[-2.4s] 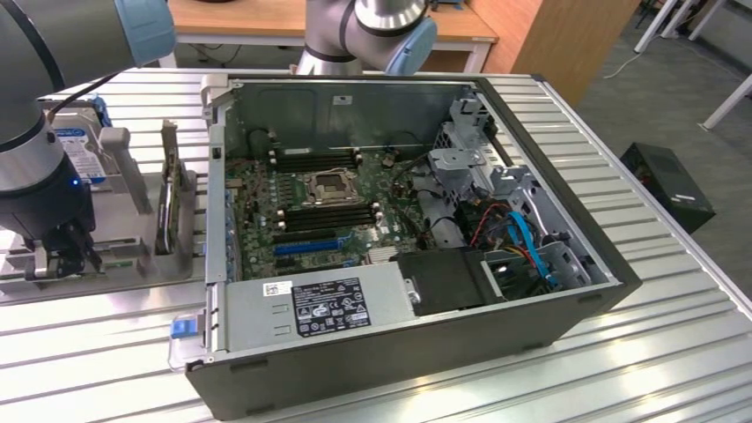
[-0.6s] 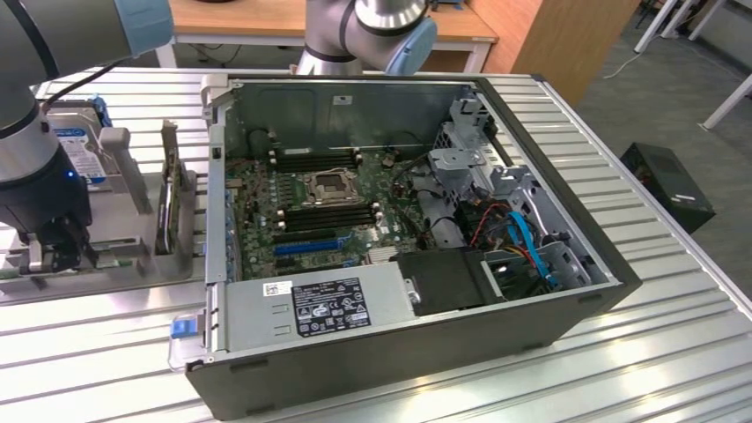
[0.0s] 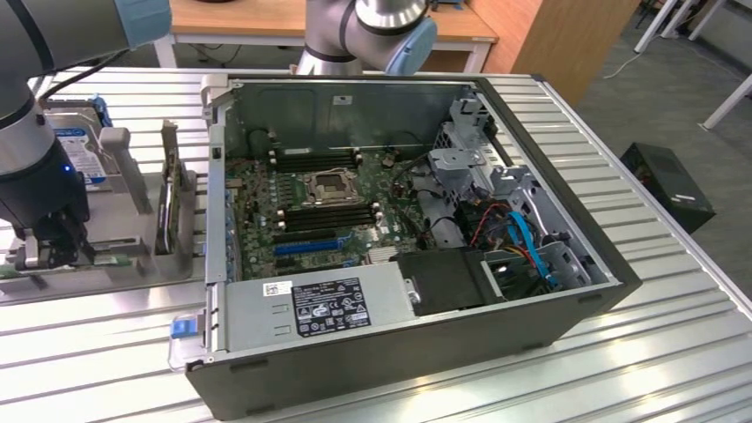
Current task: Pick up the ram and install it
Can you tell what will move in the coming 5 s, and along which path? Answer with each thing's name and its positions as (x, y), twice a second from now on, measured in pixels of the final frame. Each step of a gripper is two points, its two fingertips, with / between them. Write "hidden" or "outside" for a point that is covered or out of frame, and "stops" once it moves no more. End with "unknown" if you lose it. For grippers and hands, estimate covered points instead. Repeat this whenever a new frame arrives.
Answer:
green RAM stick: (62, 267) (61, 263) (59, 262) (59, 261) (59, 261) (58, 260) (56, 257) (55, 256) (53, 253) (52, 249) (49, 245)
black robot gripper: (78, 264)/(80, 258) (76, 261)/(78, 256) (75, 260)/(77, 254) (74, 258)/(76, 253) (74, 258)/(76, 253) (74, 258)/(76, 252) (73, 256)/(75, 250) (71, 254)/(74, 248) (70, 251)/(72, 245) (68, 248)/(71, 242) (66, 244)/(68, 238)

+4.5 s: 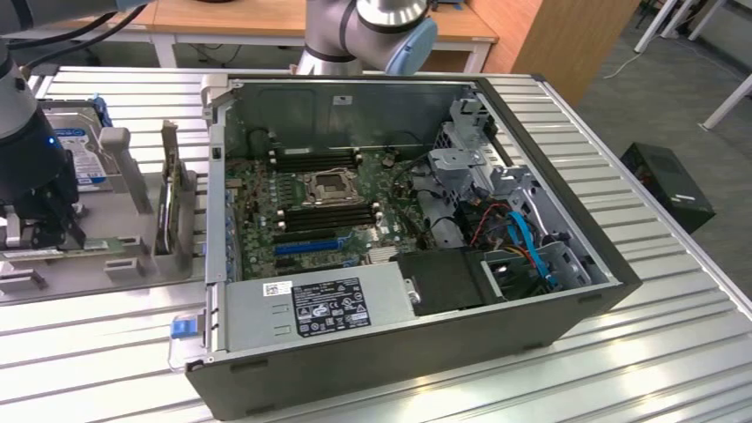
green RAM stick: (52, 249) (49, 245) (47, 241) (44, 237) (41, 232) (37, 226) (33, 219) (29, 215) (26, 209) (22, 203) (18, 196)
black robot gripper: (68, 248)/(71, 242) (66, 244)/(68, 238) (63, 240)/(65, 234) (60, 236)/(63, 230) (57, 231)/(59, 225) (53, 224)/(55, 218) (48, 217)/(50, 211) (45, 213)/(47, 207) (41, 207)/(43, 201) (37, 201)/(39, 195) (32, 195)/(34, 189)

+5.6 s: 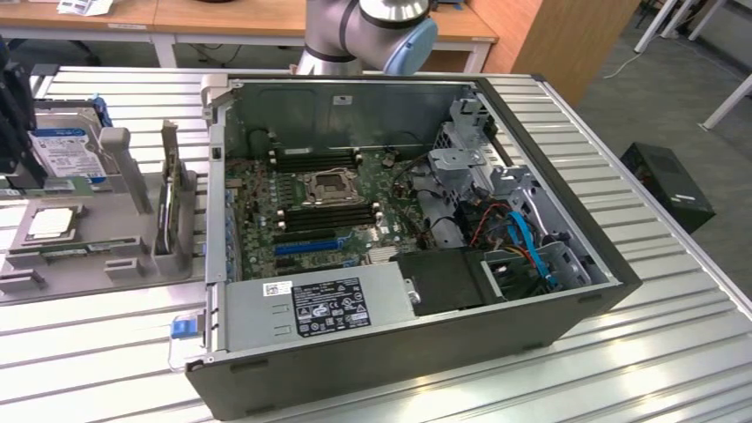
green RAM stick: (14, 189) (11, 182) (7, 176) (3, 169) (1, 162) (0, 157) (0, 154) (0, 152) (0, 152) (5, 151) (15, 150)
black robot gripper: (27, 188)/(29, 182) (23, 181)/(25, 175) (18, 174)/(20, 168) (13, 167)/(16, 161) (9, 160)/(11, 154) (6, 155)/(8, 149) (4, 152)/(7, 146) (4, 150)/(6, 144) (7, 150)/(9, 144) (18, 149)/(21, 143) (35, 149)/(37, 143)

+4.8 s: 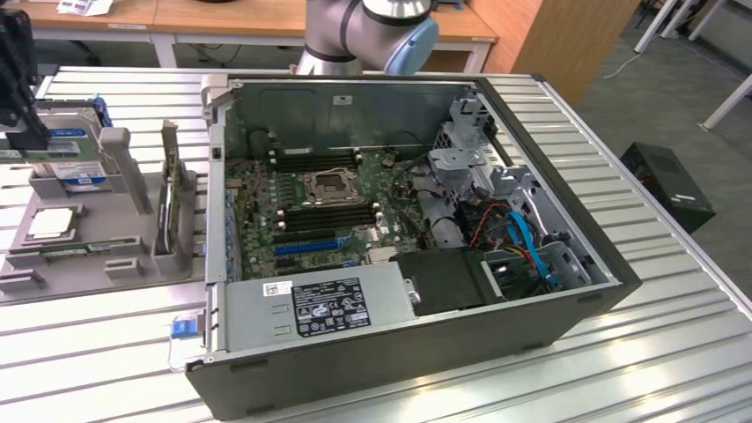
green RAM stick: (9, 150) (24, 150) (38, 149) (52, 149) (68, 148) (85, 147) (103, 147) (123, 146) (140, 146) (158, 145) (176, 144)
black robot gripper: (28, 149)/(31, 143) (45, 148)/(47, 142) (60, 148)/(62, 142) (75, 148)/(77, 142) (92, 147)/(94, 141) (110, 146)/(112, 140) (130, 145)/(131, 140) (150, 145)/(152, 139) (166, 144)/(167, 138) (183, 143)/(184, 137) (202, 142)/(203, 136)

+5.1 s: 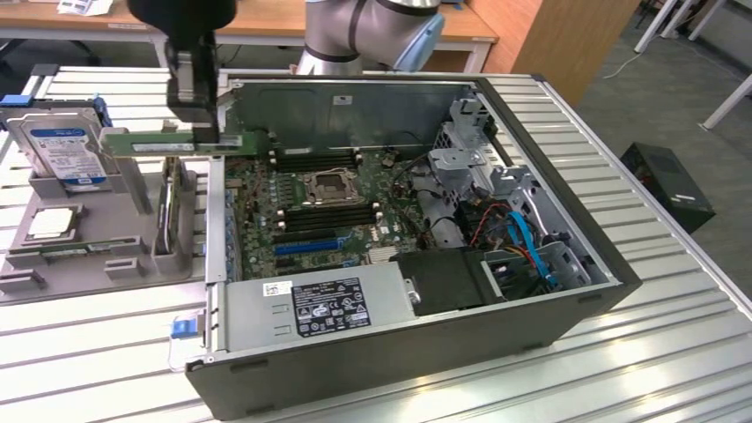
green RAM stick: (180, 143) (202, 143) (225, 142) (243, 141) (259, 141) (271, 140) (284, 140) (297, 140) (304, 141) (310, 142) (316, 144)
black robot gripper: (206, 142)/(207, 136) (227, 142)/(228, 136) (249, 141)/(250, 135) (268, 140)/(268, 134) (285, 140)/(285, 134) (297, 139)/(297, 133) (310, 138)/(310, 132) (324, 138)/(324, 132) (331, 139)/(331, 133) (336, 140)/(336, 134) (342, 141)/(342, 136)

